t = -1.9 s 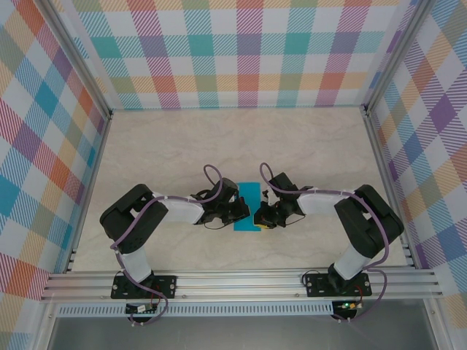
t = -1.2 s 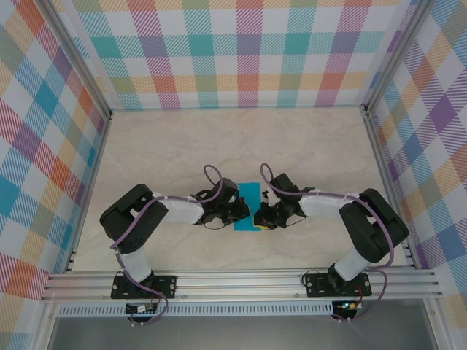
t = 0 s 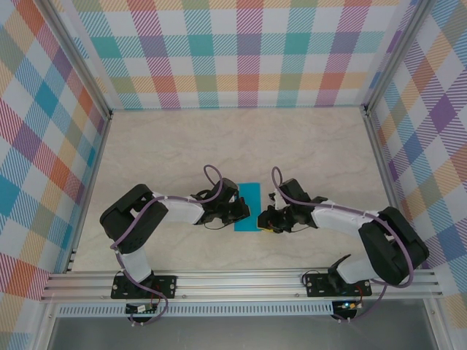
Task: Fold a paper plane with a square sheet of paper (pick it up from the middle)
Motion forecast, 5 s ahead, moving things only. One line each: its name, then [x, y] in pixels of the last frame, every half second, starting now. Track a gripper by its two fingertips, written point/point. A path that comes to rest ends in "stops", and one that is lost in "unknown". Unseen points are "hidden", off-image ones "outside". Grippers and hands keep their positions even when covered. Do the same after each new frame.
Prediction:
robot's left gripper: [249, 215]/[249, 215] [248, 215]/[249, 215] [248, 215]/[248, 215] [248, 215]/[248, 214] [240, 209]/[240, 209] [235, 205]/[235, 205] [230, 200]/[230, 200] [243, 206]/[243, 206] [241, 208]/[241, 208] [234, 203]/[234, 203] [236, 196]/[236, 196]

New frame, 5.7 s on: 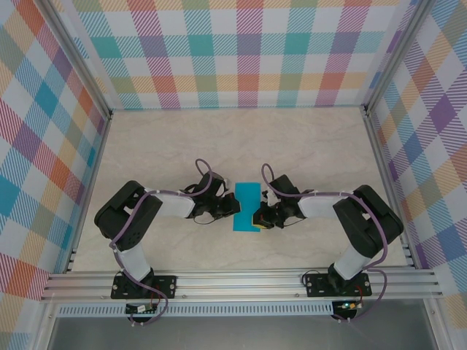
robot's right gripper: [253, 224]/[253, 224] [248, 219]/[248, 219] [244, 218]/[245, 218] [247, 222]/[248, 222] [250, 226]/[252, 227] [255, 229]/[256, 230] [258, 230]/[260, 232] [257, 216]/[263, 218] [256, 215]/[262, 218] [255, 215]/[261, 218] [253, 212]/[259, 215]

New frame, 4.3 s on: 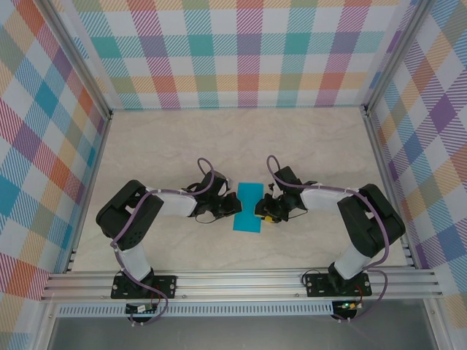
turquoise folded paper: [249, 207] [248, 206] [248, 206] [247, 206] [247, 206] [248, 206] [249, 206] [251, 205] [270, 188] [278, 193] [262, 205]
robot's left gripper: [241, 210]/[242, 210] [239, 209]/[239, 209] [239, 208]/[239, 208] [238, 205]/[238, 205] [237, 202]/[237, 202] [235, 203]/[236, 203] [234, 203]/[234, 203] [228, 198]/[228, 198] [213, 197]/[214, 197] [198, 200]/[200, 199] [186, 206]/[189, 204]
robot's right gripper: [255, 215]/[261, 218] [254, 213]/[260, 216] [252, 211]/[256, 214] [253, 213]/[257, 215] [256, 217]/[259, 218] [256, 215]/[258, 216] [255, 212]/[257, 214] [258, 212]/[258, 212] [270, 198]/[271, 198] [288, 195]/[288, 195] [257, 212]/[260, 211]

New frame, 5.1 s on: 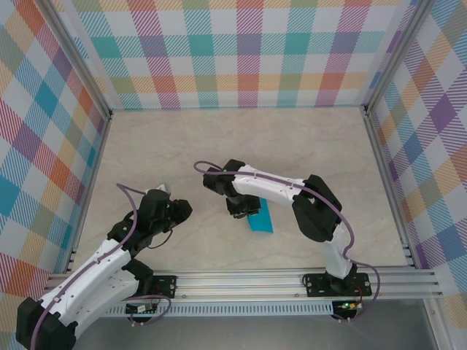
robot's left gripper: [185, 208]/[189, 206] [191, 213]/[196, 210] [196, 212]/[202, 208] [200, 206]/[208, 201] [192, 204]/[209, 195] [192, 208]/[209, 198] [198, 200]/[216, 190] [234, 197]/[247, 194] [239, 200]/[251, 198] [241, 204]/[251, 202] [241, 204]/[250, 202]
robot's right gripper: [248, 215]/[253, 213] [248, 210]/[252, 211] [246, 220]/[248, 221] [237, 217]/[239, 218] [243, 206]/[250, 210] [243, 208]/[249, 211] [244, 204]/[253, 208] [276, 202]/[290, 208] [274, 208]/[288, 214] [265, 212]/[275, 216] [258, 211]/[267, 216]

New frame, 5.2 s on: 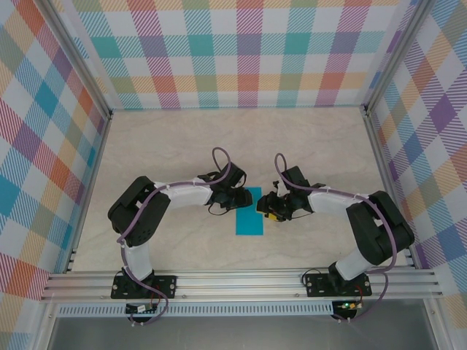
robot's left gripper: [240, 205]/[249, 203] [240, 204]/[248, 203] [239, 205]/[246, 203] [238, 205]/[246, 203] [238, 205]/[246, 203] [238, 205]/[246, 203] [235, 202]/[246, 200] [240, 221]/[256, 229] [248, 223]/[264, 235] [250, 226]/[260, 233] [254, 225]/[255, 226]

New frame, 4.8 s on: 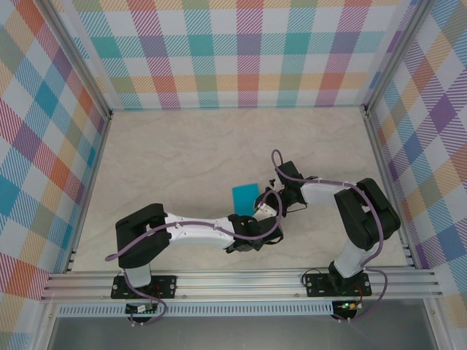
robot's left gripper: [252, 226]/[257, 230] [249, 224]/[249, 224] [243, 217]/[243, 217] [241, 215]/[241, 215] [240, 219]/[240, 219] [240, 217]/[240, 217] [238, 215]/[238, 215] stops
robot's right gripper: [255, 209]/[258, 212] [257, 208]/[262, 212] [261, 206]/[268, 210] [259, 207]/[264, 210] [256, 212]/[261, 215] [253, 214]/[258, 217] [252, 215]/[257, 218] [252, 215]/[256, 217] [251, 216]/[256, 218] [251, 217]/[254, 219] [241, 219]/[241, 219]

